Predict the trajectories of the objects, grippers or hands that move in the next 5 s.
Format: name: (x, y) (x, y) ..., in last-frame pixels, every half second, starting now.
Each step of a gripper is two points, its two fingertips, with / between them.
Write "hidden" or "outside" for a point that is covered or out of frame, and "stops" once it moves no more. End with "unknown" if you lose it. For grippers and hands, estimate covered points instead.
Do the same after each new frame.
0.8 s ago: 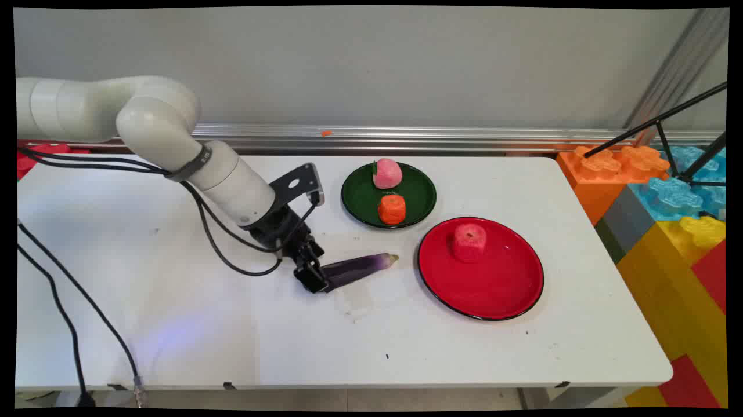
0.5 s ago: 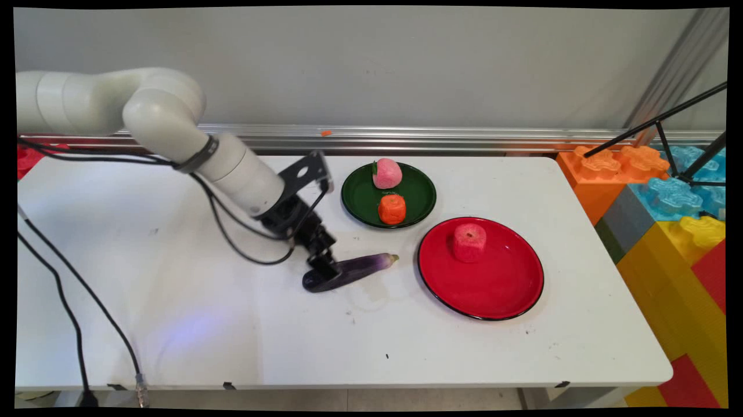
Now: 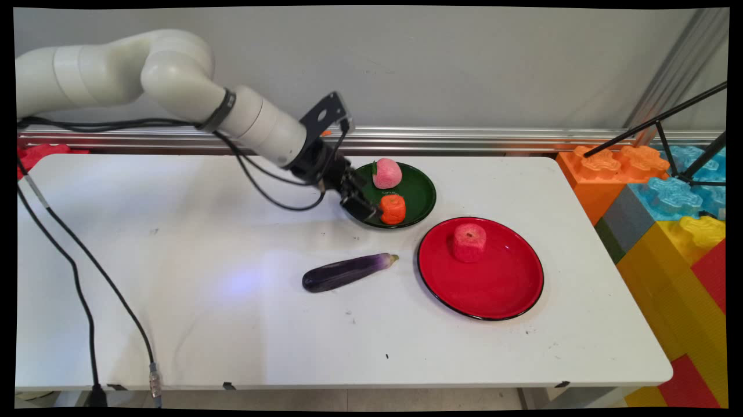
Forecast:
orange toy fruit: (392, 209) (392, 209) (392, 209) (392, 209) (392, 209) (392, 209) (392, 207) (392, 206) (391, 202) (388, 195) (385, 188)
black robot gripper: (376, 217)/(367, 182) (378, 211)/(371, 177) (379, 205)/(375, 172) (375, 209)/(375, 178) (373, 217)/(376, 188) (380, 220)/(381, 192) (384, 217)/(383, 192) (386, 212)/(384, 192) (387, 207)/(383, 189) (385, 199)/(380, 180) (383, 192)/(377, 171)

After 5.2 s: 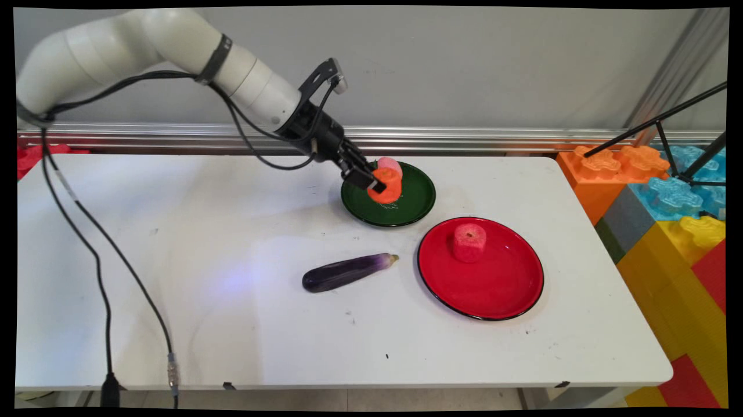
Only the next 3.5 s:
orange toy fruit: (384, 185) (376, 218) (375, 257) (378, 281) (371, 300) (373, 307) stops
black robot gripper: (382, 189)/(376, 168) (373, 224)/(367, 203) (372, 263)/(368, 238) (375, 289)/(371, 263) (367, 308)/(366, 282) (368, 315)/(368, 289) stops

